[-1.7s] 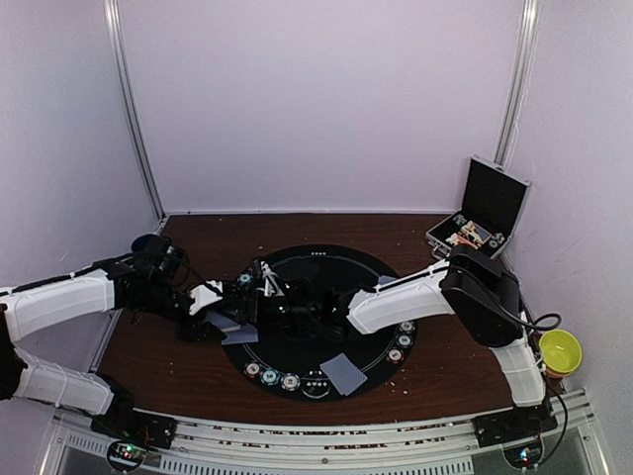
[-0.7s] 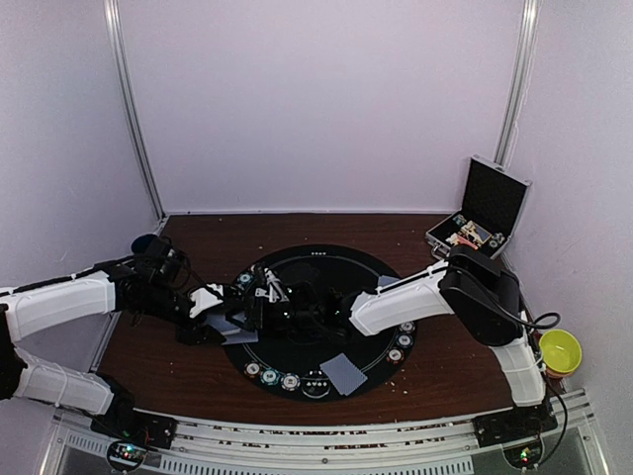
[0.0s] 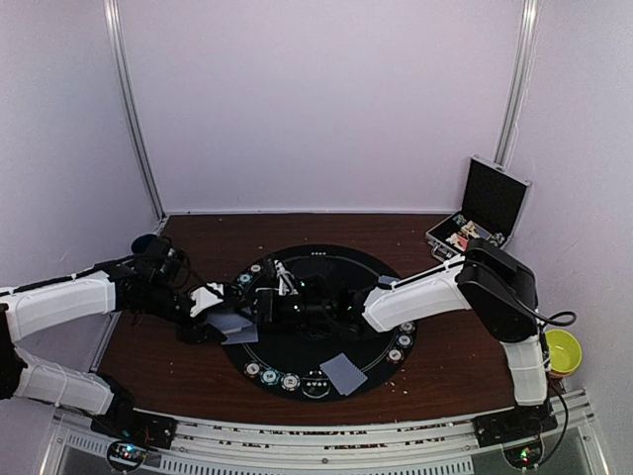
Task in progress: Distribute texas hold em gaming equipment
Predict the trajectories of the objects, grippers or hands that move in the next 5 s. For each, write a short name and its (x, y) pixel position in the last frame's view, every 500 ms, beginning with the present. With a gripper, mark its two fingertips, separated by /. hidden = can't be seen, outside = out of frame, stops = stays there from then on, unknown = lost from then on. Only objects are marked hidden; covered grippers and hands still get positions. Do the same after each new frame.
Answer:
blue-backed playing card: (229, 319) (235, 317) (264, 298) (317, 277) (331, 299) (340, 314) stops
right gripper: (238, 311)/(240, 316) (243, 310)/(245, 314) (270, 291)/(272, 295) (321, 270)/(324, 274) (331, 289)/(334, 292) (338, 302)/(342, 305) (340, 302)/(344, 305) (339, 300)/(343, 303) (337, 298)/(341, 301) (333, 298)/(337, 302) (333, 302)/(337, 305)

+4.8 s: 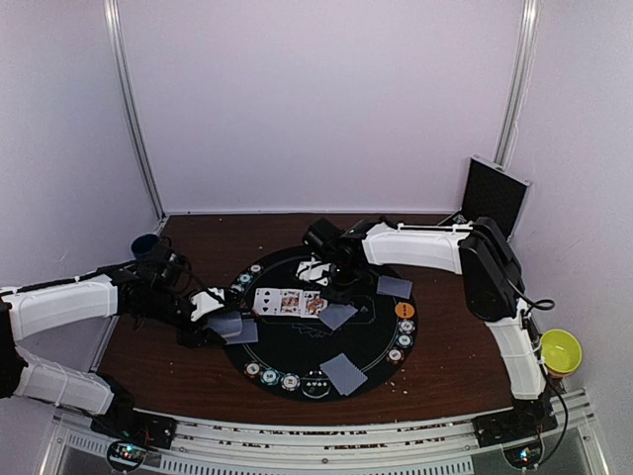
right gripper: (331, 298)/(335, 302) (335, 306)/(339, 310) (339, 315)/(343, 318) (338, 311)/(342, 314) (335, 306)/(340, 311) (318, 319)/(327, 324) (318, 326)/(327, 329) (320, 328)/(330, 331) (325, 324)/(335, 328) (328, 320)/(338, 326) (289, 291)/(299, 305)

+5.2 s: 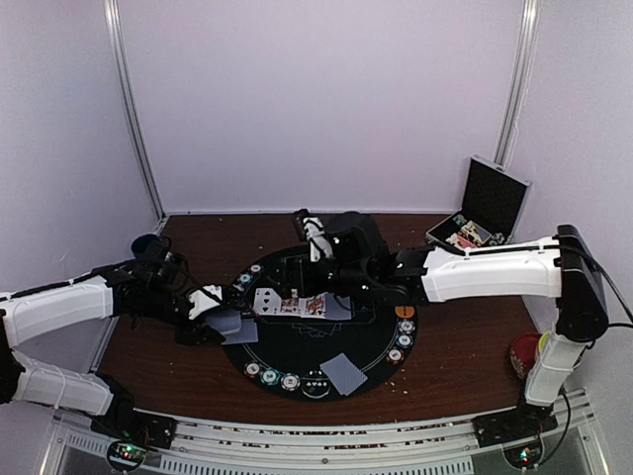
blue-backed playing card: (223, 320) (223, 320) (223, 320) (223, 320) (223, 320) (226, 320) (229, 320) (257, 314) (310, 304) (364, 293) (378, 297)
right gripper: (269, 276)/(279, 295) (241, 308)/(246, 320) (230, 313)/(234, 324) (219, 317)/(223, 327) (222, 317)/(225, 323) (232, 315)/(235, 319) (238, 313)/(240, 317) (266, 308)/(268, 313) (319, 302)/(320, 306) (372, 295)/(373, 300) (384, 301)/(384, 306)

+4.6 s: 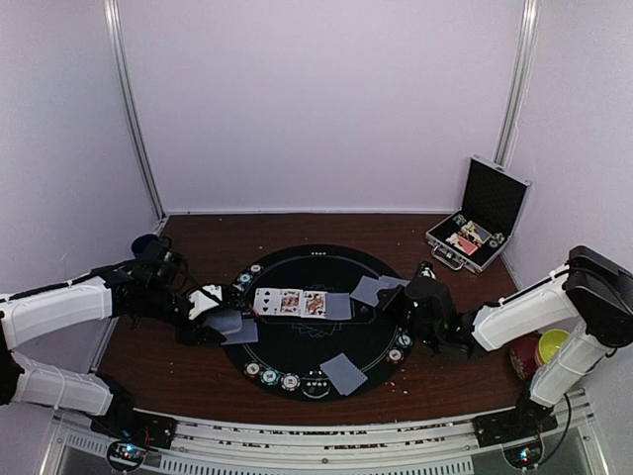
blue-backed playing card: (371, 292) (379, 298) (375, 298) (373, 302) (370, 304) (366, 305) (363, 306) (362, 307) (362, 307) hidden hidden
right gripper: (379, 294)/(380, 299) (385, 302)/(385, 307) (380, 302)/(379, 308) (375, 304)/(374, 310) (367, 307)/(367, 313) (358, 309)/(360, 316) (352, 309)/(355, 319) (350, 305)/(356, 322) (341, 308)/(349, 325) (276, 303)/(285, 321) (246, 310)/(253, 324)

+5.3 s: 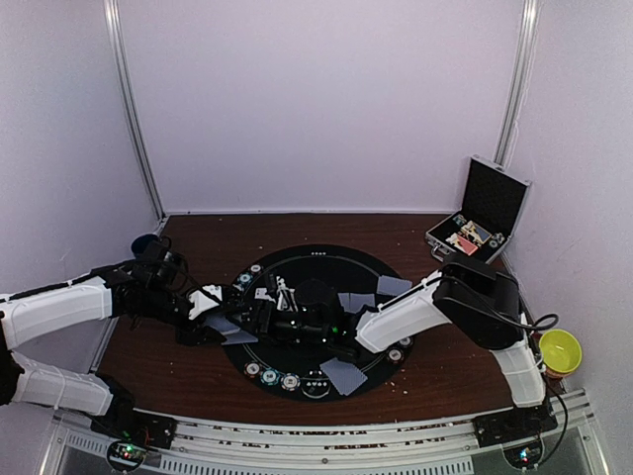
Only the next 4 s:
deck of blue-backed cards: (223, 322) (247, 307) (271, 293) (295, 278) (310, 267) (323, 257) (324, 262) stops
left gripper: (226, 338)/(236, 304) (224, 337)/(235, 298) (222, 336)/(234, 293) (220, 335)/(232, 287) (202, 324)/(217, 291) (184, 313)/(202, 295) (179, 312)/(197, 292) (160, 291)/(176, 273) (139, 288)/(153, 263)
right gripper: (226, 315)/(231, 326) (249, 302)/(254, 312) (272, 289)/(277, 298) (295, 276)/(300, 284) (309, 265)/(313, 272) (322, 254)/(325, 260) (329, 242)/(330, 254) (387, 217)/(389, 235) (463, 221)/(468, 247)

